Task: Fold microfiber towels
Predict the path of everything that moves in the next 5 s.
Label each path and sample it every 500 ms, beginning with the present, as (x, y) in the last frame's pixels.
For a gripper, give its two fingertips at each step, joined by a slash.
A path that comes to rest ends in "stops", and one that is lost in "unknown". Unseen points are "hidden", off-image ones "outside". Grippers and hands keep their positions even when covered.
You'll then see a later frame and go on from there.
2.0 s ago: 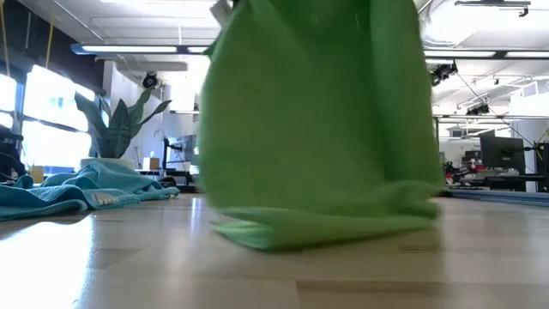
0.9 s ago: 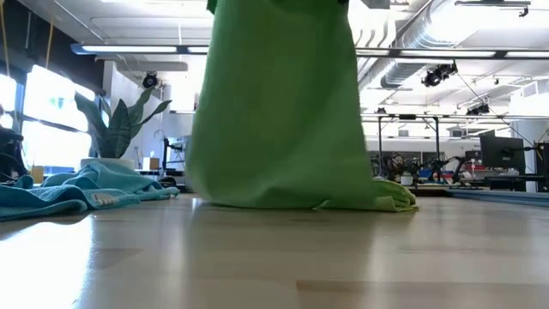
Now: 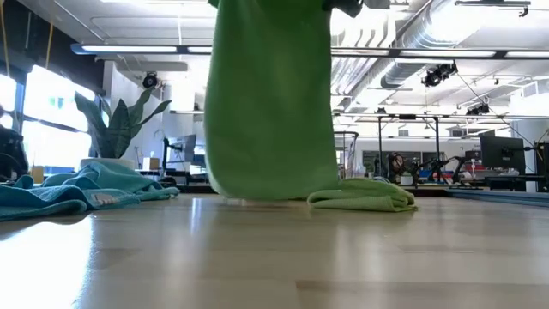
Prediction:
green microfiber towel: (270, 100) (239, 100) (243, 114) (240, 139) (231, 169) (223, 195) (220, 200) (217, 206) (216, 208) (216, 208) (224, 209)
robot's left gripper: outside outside (10, 35)/(10, 35) outside (114, 121)/(114, 121) (180, 147)/(180, 147) (193, 172)/(193, 172) (192, 170)/(189, 173) (153, 153)/(145, 158) (143, 189)/(135, 195) (114, 195)/(110, 198)
robot's right gripper: (324, 8)/(324, 8) outside (419, 38)/(419, 38) (468, 64)/(468, 64) (379, 130)/(379, 130) (345, 161)/(345, 161) (343, 165)/(343, 165) (346, 166)/(347, 165) (356, 168)/(353, 163) (332, 195)/(330, 189) (342, 219)/(341, 213)

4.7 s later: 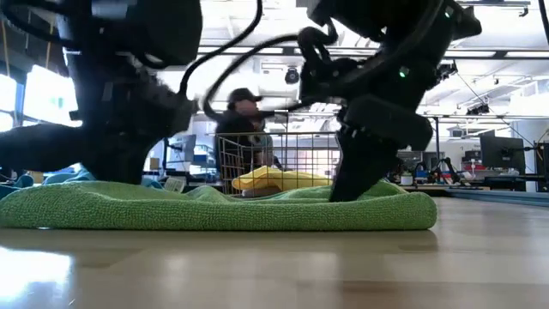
green microfiber towel: (216, 208) (230, 209) (231, 209) (232, 209) (232, 209) (232, 209) (232, 209) (232, 209) (230, 210) (226, 213) (221, 215)
light green waffle-textured towel: (365, 196) (365, 196) (365, 196) (385, 196) (418, 197) (425, 197) (440, 197) (476, 198) (496, 198) stops
robot's left gripper: (134, 202)/(127, 206) (123, 186)/(118, 188) (173, 190)/(169, 193) (136, 203)/(130, 204) (135, 202)/(129, 204) (148, 201)/(142, 202) (138, 201)/(131, 203) (143, 201)/(136, 203) (163, 198)/(158, 200) (156, 224)/(151, 226) (112, 239)/(105, 240)
robot's right gripper: (332, 211)/(332, 205) (344, 215)/(342, 209) (337, 178)/(337, 168) (350, 193)/(355, 186) (456, 164)/(453, 153) (375, 159)/(378, 154) (399, 217)/(402, 211) (490, 191)/(490, 185) (401, 115)/(405, 123) (350, 166)/(352, 172) (383, 218)/(385, 218)

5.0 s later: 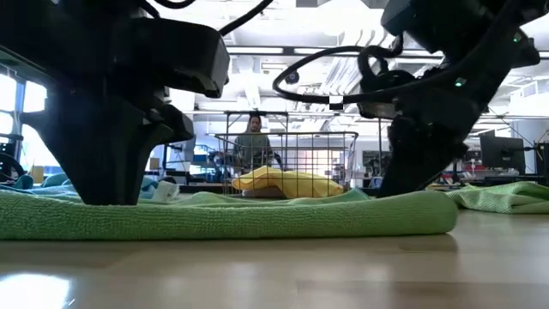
green microfiber towel: (221, 215) (226, 216) (231, 217) (233, 218) (233, 218) (233, 218) (233, 218) (247, 196) (258, 178) (260, 173) (264, 170)
robot's left gripper: (112, 239)/(105, 240) (143, 200)/(137, 200) (117, 210)/(101, 213) (44, 218)/outside outside (5, 220)/outside (92, 157)/outside (314, 56)/(313, 36) (373, 68)/(394, 51) (366, 94)/(386, 79) (361, 107)/(367, 103)
robot's right gripper: (383, 218)/(385, 218) (399, 156)/(395, 163) (468, 152)/(441, 159) (480, 139)/(430, 146) (493, 171)/(435, 166) (492, 247)/(434, 221) (466, 246)/(449, 236) (434, 174)/(433, 174) (383, 82)/(383, 82) (384, 71)/(384, 71) (375, 71)/(370, 77)

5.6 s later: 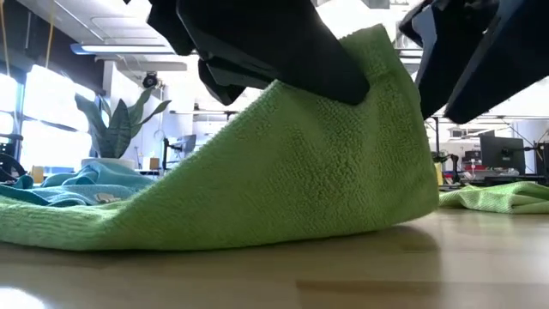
green microfiber towel: (268, 167) (270, 166) (270, 148) (276, 149) (339, 136) (299, 165) (232, 205) (207, 215) (193, 217) (179, 219) (154, 220)
robot's left gripper: (362, 104)/(363, 103) (362, 99)/(362, 99) (363, 62)/(363, 61) (361, 59)/(361, 59) outside outside (196, 187)/(196, 187) (152, 194)/(152, 194) (131, 207)/(131, 208) (127, 204)/(128, 212) (87, 201)/(84, 212)
robot's right gripper: (448, 120)/(412, 120) (435, 163)/(399, 163) (427, 234)/(404, 216) (429, 229)/(426, 227) outside (535, 141)/(535, 141) (360, 153)/(360, 153) (293, 166)/(293, 166) (278, 178)/(273, 174) (282, 159)/(275, 152) (314, 162)/(298, 156)

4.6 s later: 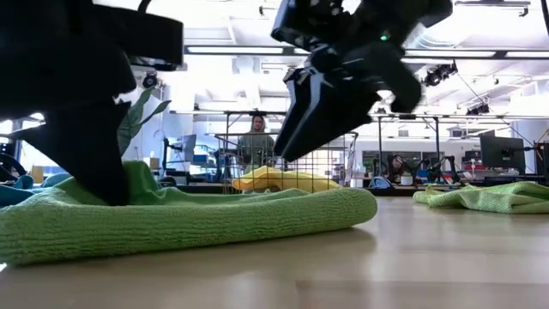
green microfiber towel: (176, 220) (153, 220) (150, 219) (147, 219) (143, 219) stops
robot's left gripper: (122, 200)/(124, 209) (88, 201)/(85, 212) (124, 200)/(119, 216) (113, 209)/(104, 227) (173, 148)/(172, 152) (188, 138)/(188, 142) (193, 135)/(193, 140) (198, 138)/(201, 142) (199, 137)/(203, 140) (154, 108)/(135, 98) (56, 167)/outside
robot's right gripper: (287, 160)/(278, 155) (319, 161)/(302, 155) (317, 159)/(302, 155) (316, 158)/(306, 158) (309, 157)/(305, 159) (303, 158)/(302, 161) (300, 158)/(300, 161) (300, 158)/(300, 161) (308, 156)/(306, 160) (341, 160)/(319, 156) (349, 177)/(319, 165)

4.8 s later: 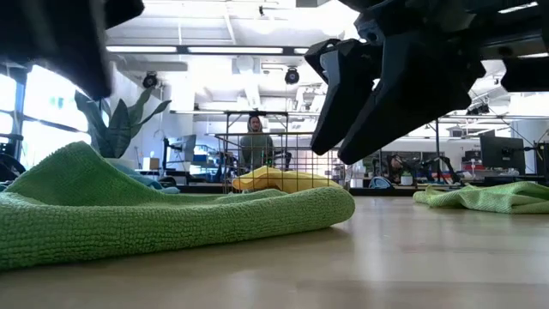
green microfiber towel: (142, 218) (142, 218) (142, 218) (142, 218) (146, 217) (153, 215) (194, 171) (235, 127) (273, 95) (295, 112) (298, 140)
robot's left gripper: (96, 103)/(26, 74) (118, 196)/(41, 236) (85, 240)/outside (91, 248)/(21, 302) (111, 248)/(72, 287) (86, 263)/(84, 265) (150, 91)/(150, 91) (233, 57)/(233, 57) (259, 52)/(259, 52) (287, 78)/(287, 78) (284, 119)/(284, 119)
robot's right gripper: (344, 160)/(319, 152) (332, 190)/(306, 171) (335, 197)/(305, 184) (332, 225)/(306, 208) (323, 256)/(299, 236) (324, 256)/(322, 255) (323, 177)/(323, 177) (333, 120)/(333, 120) (323, 90)/(323, 90) (321, 101)/(321, 101) (321, 128)/(321, 128)

